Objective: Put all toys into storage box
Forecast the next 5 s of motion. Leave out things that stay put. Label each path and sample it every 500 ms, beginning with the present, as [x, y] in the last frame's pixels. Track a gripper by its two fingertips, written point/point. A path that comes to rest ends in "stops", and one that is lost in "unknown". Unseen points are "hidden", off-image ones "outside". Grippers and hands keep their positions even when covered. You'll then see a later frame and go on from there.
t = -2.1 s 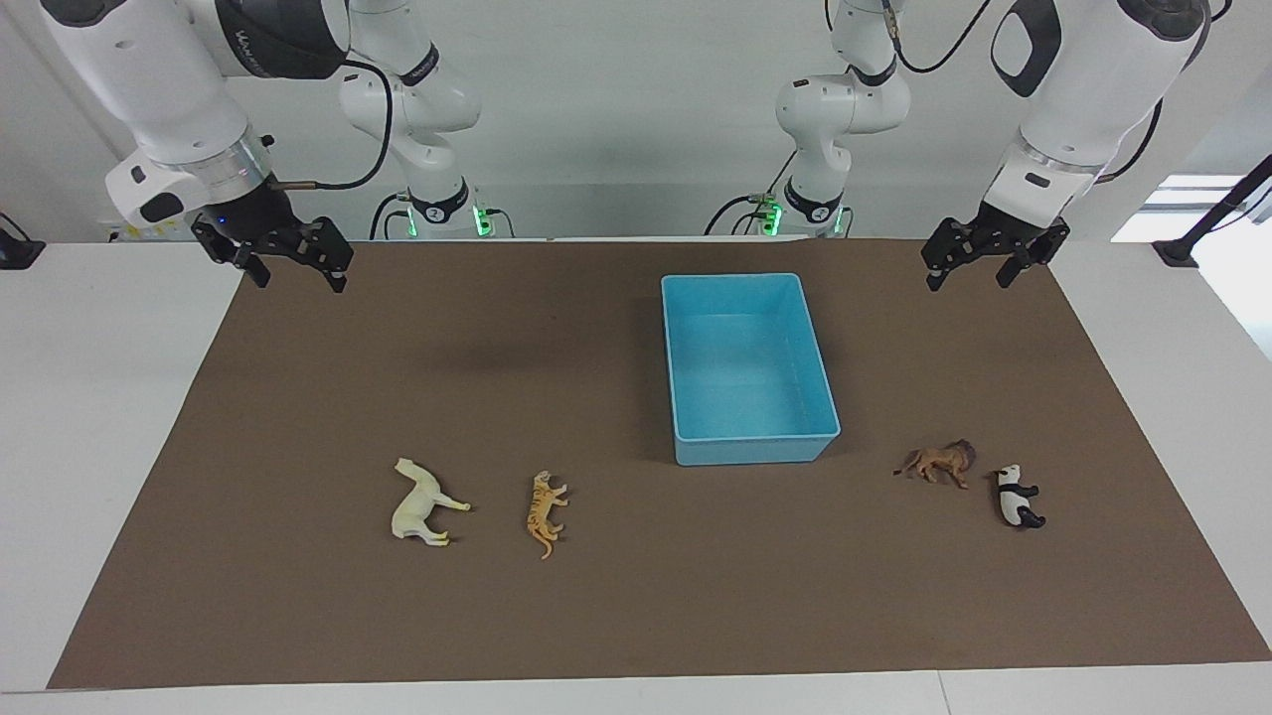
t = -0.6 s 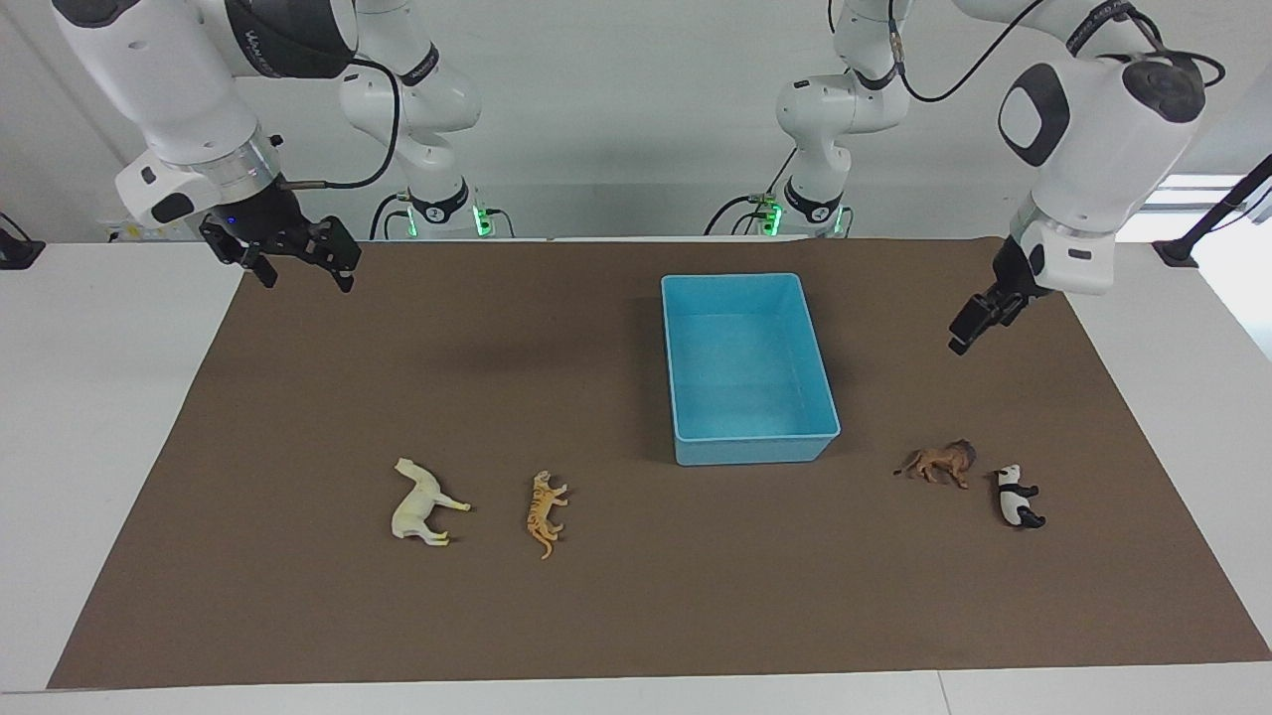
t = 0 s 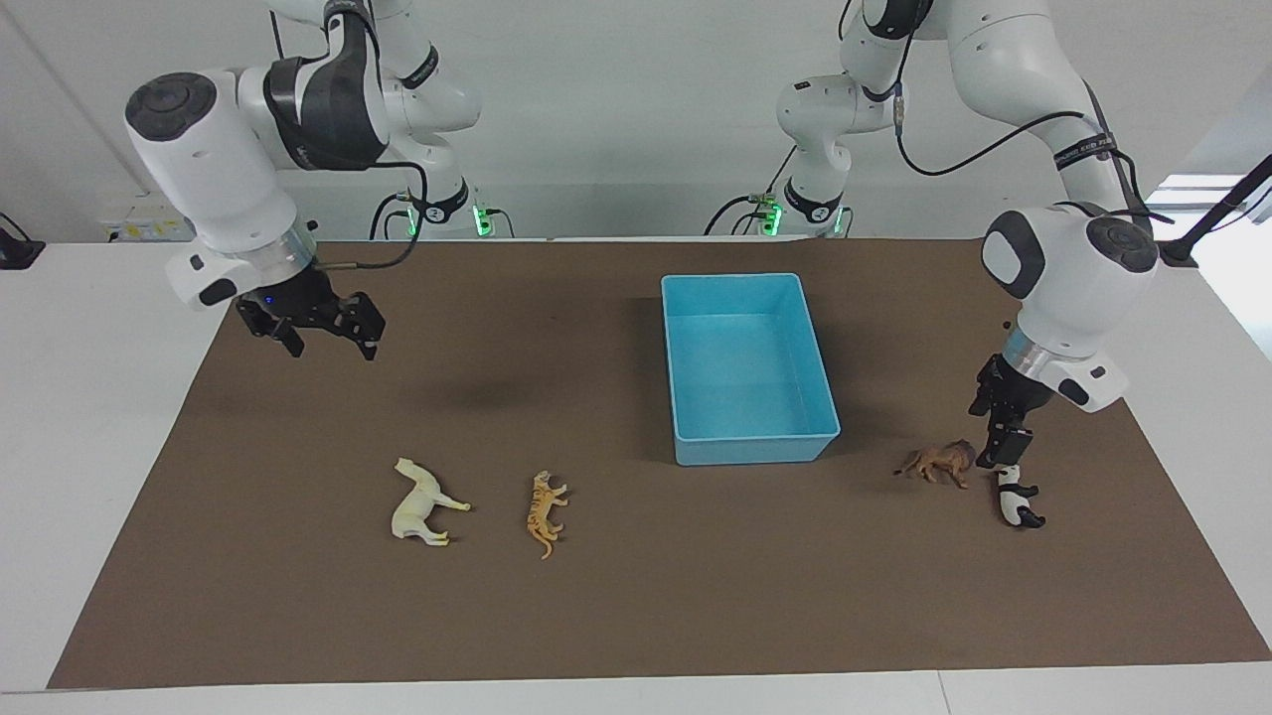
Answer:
cream toy horse: [423, 505] [423, 505] [423, 505] [423, 505] [423, 505] [425, 506] [430, 505] [455, 462] [550, 388] [717, 320] [739, 346]
brown toy lion: [940, 463] [940, 463] [940, 463] [941, 463] [949, 455] [924, 418] [792, 375] [751, 392] [741, 411] stops
robot's left gripper: [986, 464]/[978, 417] [966, 484]/[947, 437] [963, 487]/[942, 442] [964, 486]/[944, 447] [965, 484]/[950, 454] [975, 445]/[964, 409] [784, 409]/[794, 379] [765, 402]/[785, 364] [899, 403]/[937, 376] [1002, 448]/[1062, 440] [1025, 498]/[1086, 492]
robot's right gripper: [302, 352]/[369, 356] [343, 438]/[406, 440] [362, 496]/[425, 497] [378, 514]/[439, 515] [384, 520]/[445, 521] [394, 524]/[447, 524] [407, 522]/[437, 523] [443, 472]/[447, 472] [564, 395]/[568, 395] [715, 336]/[719, 337] [726, 357]/[745, 358]

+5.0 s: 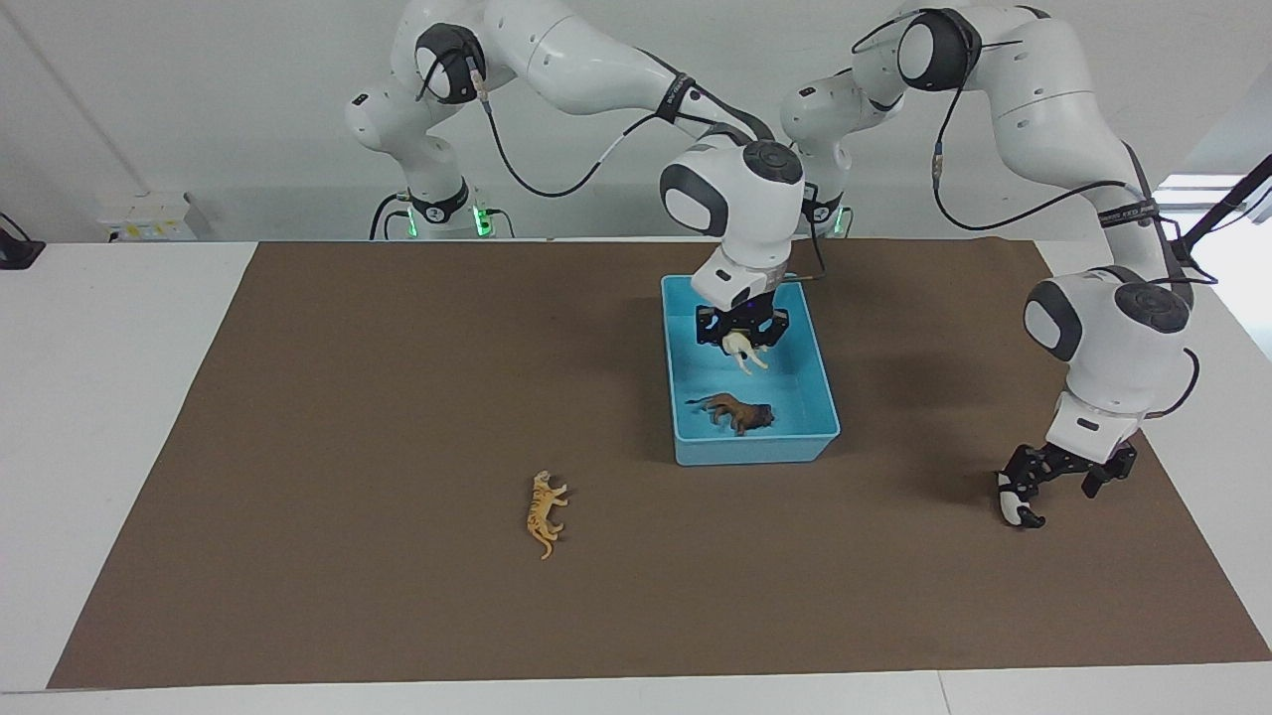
cream toy horse: [741, 344] [720, 365] stops
orange toy tiger: [545, 510] [545, 510] [545, 510] [545, 510] [545, 511] [545, 512] [545, 512] [575, 476] [654, 430] [741, 404] [750, 409]
black and white toy panda: [1018, 498] [1018, 499] [1018, 500] [1029, 496] [972, 468] [875, 429] [778, 391] [752, 377] stops
robot's left gripper: [1027, 497]/[1088, 492] [989, 495]/[1046, 490] [998, 496]/[1031, 492] [1013, 497]/[1044, 491] [944, 438]/[976, 427] [776, 391]/[804, 378] [737, 363]/[774, 345] [864, 338]/[915, 315] [928, 291]/[986, 278] [931, 303]/[989, 291] [932, 299]/[994, 293]
robot's right gripper: [727, 358]/[743, 358] [696, 341]/[752, 349] [589, 387]/[653, 398] [511, 474]/[573, 484] [508, 508]/[566, 517] [519, 517]/[566, 524] [529, 520]/[554, 524] [530, 485]/[550, 488] [677, 400]/[698, 400] [717, 377]/[762, 377] [654, 394]/[721, 398]

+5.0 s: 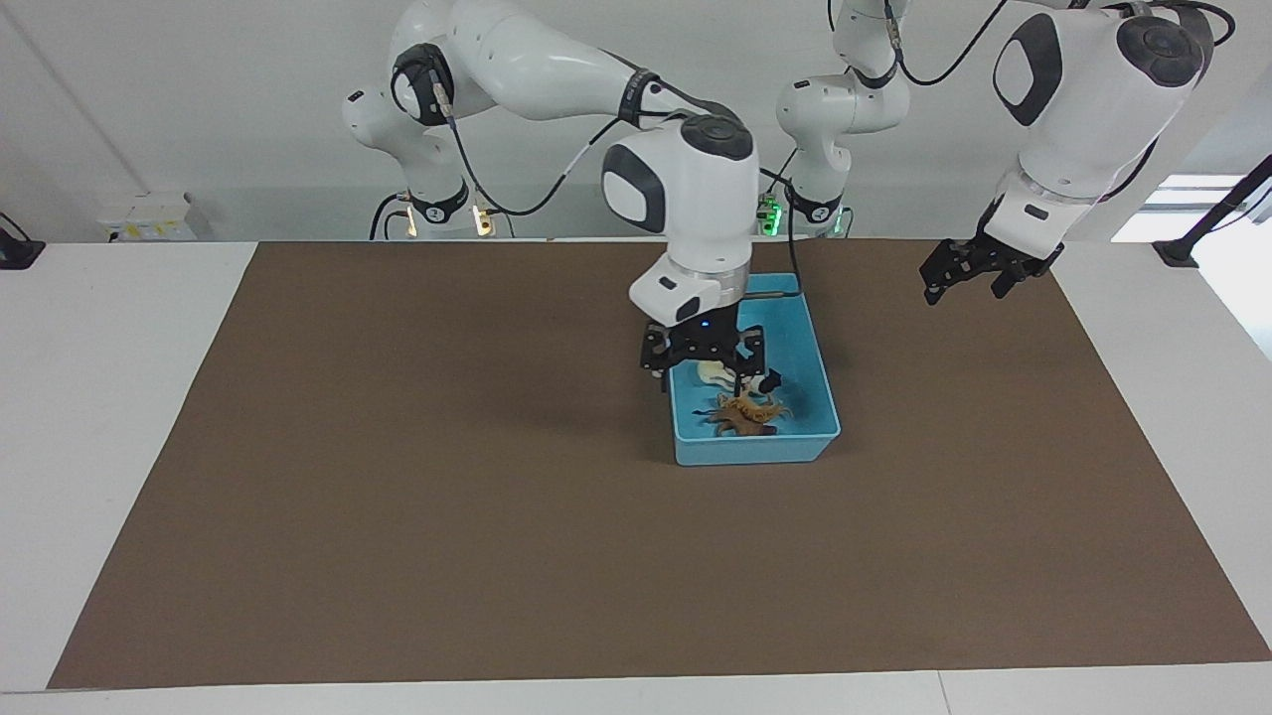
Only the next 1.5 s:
robot's right gripper: [667, 389]/[733, 394] [407, 447]/[486, 448] [324, 369]/[399, 373] [291, 311]/[364, 313]

